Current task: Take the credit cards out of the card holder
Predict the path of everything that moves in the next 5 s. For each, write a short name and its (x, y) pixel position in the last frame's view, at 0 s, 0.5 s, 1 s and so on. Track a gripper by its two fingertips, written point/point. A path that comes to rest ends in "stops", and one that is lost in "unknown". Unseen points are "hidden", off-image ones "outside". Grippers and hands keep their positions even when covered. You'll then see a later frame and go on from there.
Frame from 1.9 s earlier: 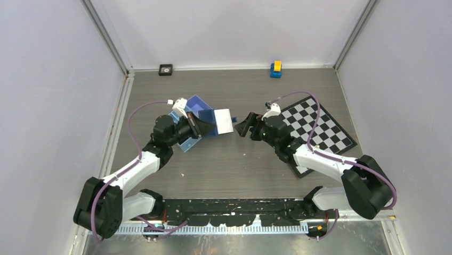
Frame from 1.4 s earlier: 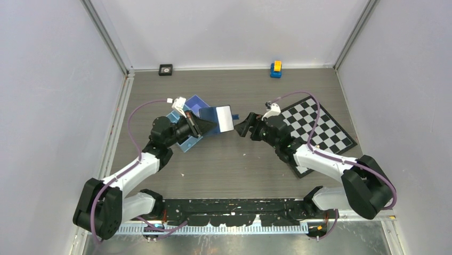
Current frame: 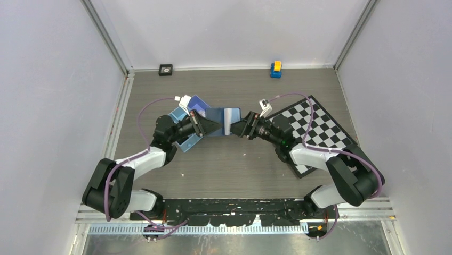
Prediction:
robot's left gripper: (222, 124)/(222, 124) (223, 123)/(223, 123) (223, 125)/(224, 125) (224, 129)/(231, 128) (222, 131)/(232, 130) (223, 127)/(224, 126) (222, 127)/(223, 126) (222, 127)/(223, 126) (222, 125)/(223, 125) (222, 130)/(230, 128) (223, 132)/(231, 129)
robot's right gripper: (226, 127)/(234, 128) (226, 128)/(232, 129) (229, 128)/(232, 128) (228, 134)/(229, 134) (229, 136)/(231, 136) (229, 132)/(233, 132) (232, 129)/(238, 129) (235, 128)/(236, 128) (233, 128)/(235, 128) (232, 130)/(233, 130) (230, 132)/(230, 132)

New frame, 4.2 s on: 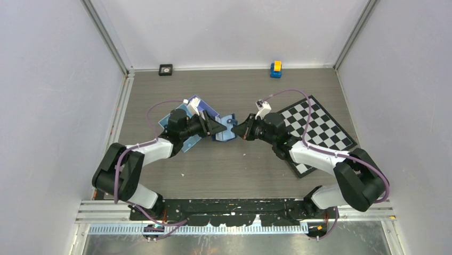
robot's right gripper: (232, 130)/(232, 130) (231, 132)/(231, 132) (230, 132)/(230, 132) (228, 132)/(231, 132) (227, 133)/(230, 133) (227, 133)/(229, 133) (227, 133)/(228, 133) (228, 134)/(228, 134) (227, 135)/(227, 135) (224, 137)/(228, 136) (225, 132)/(230, 133)

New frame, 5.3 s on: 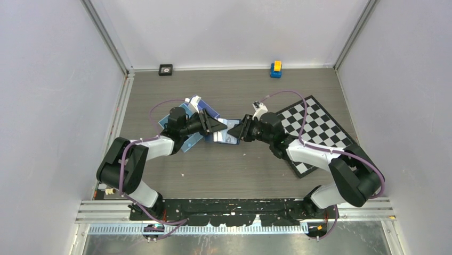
blue card holder: (223, 131) (224, 131) (227, 130) (224, 127) (221, 124) (219, 123) (219, 124) (220, 125) stops
robot's left gripper: (224, 127)/(227, 126) (216, 128)/(222, 124) (220, 130)/(227, 127) (217, 128)/(218, 127) (215, 125)/(215, 124) (213, 123)/(214, 123) (214, 123)/(214, 123) (217, 125)/(217, 125) (218, 125)/(218, 125) (219, 126)/(220, 126) (220, 129)/(221, 128)

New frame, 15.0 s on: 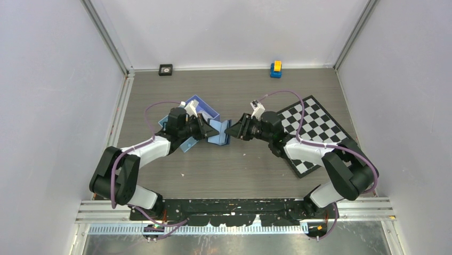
blue card holder: (220, 132) (220, 132) (220, 132) (220, 132) (220, 133) (222, 133) (223, 134) (224, 135) (224, 136) (224, 135) (228, 136)
robot's left gripper: (218, 133)/(218, 132) (218, 133)/(218, 132) (219, 133)/(220, 133) (219, 133)/(219, 133) (216, 134)/(217, 133) (218, 133)/(219, 133) (220, 134)/(221, 134) (220, 131)/(228, 130) (221, 133)/(228, 132) stops

